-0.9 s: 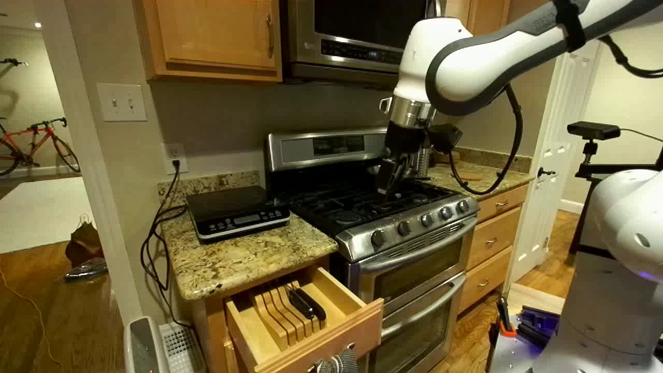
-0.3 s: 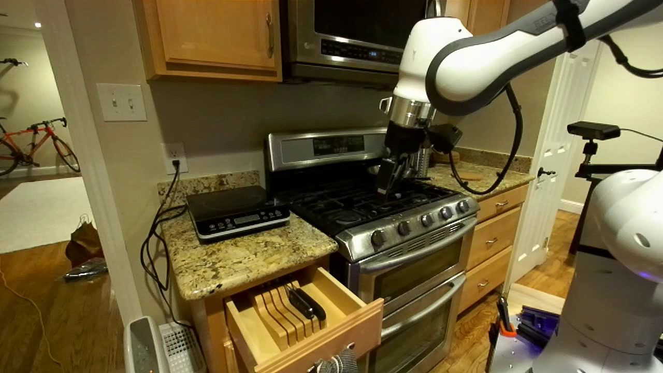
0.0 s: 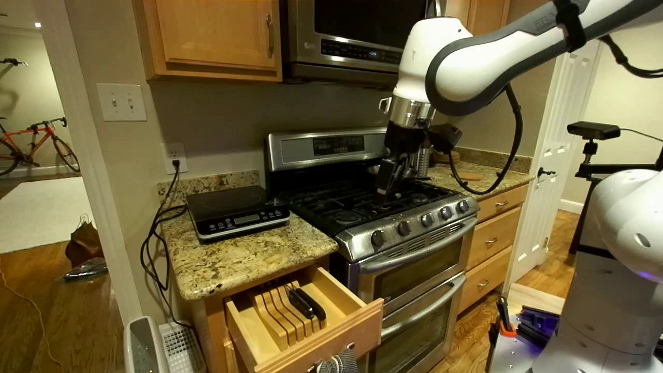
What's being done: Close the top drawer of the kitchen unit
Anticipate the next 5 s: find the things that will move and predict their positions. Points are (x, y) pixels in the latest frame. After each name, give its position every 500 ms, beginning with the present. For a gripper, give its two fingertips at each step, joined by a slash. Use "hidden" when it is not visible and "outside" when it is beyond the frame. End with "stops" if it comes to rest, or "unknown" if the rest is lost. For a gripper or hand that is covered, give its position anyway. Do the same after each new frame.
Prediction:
wooden drawer: (304, 324) (304, 324) (304, 324) (304, 324) (304, 324) (304, 324) (304, 324) (304, 324) (304, 324) (298, 321) (292, 316)
gripper: (393, 187)/(380, 200) (376, 207)/(371, 225) (349, 232)/(354, 257) (349, 234)/(353, 260) (349, 259)/(359, 290) (348, 314)/(358, 338) (347, 352)/(350, 358) (342, 368)/(343, 372) (329, 350)/(330, 353) (317, 334)/(318, 337) (304, 314)/(305, 317)

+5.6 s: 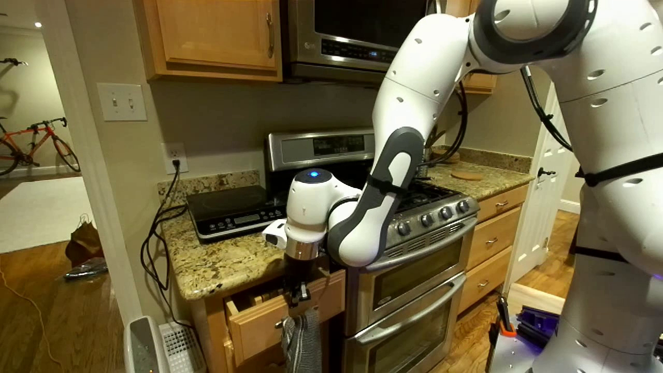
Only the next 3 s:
gripper: (292, 301)/(293, 303) (280, 295)/(280, 297) (272, 293)/(273, 295) (277, 314)/(278, 316) (311, 313)/(317, 326) (317, 282)/(326, 308) (320, 279)/(330, 307)

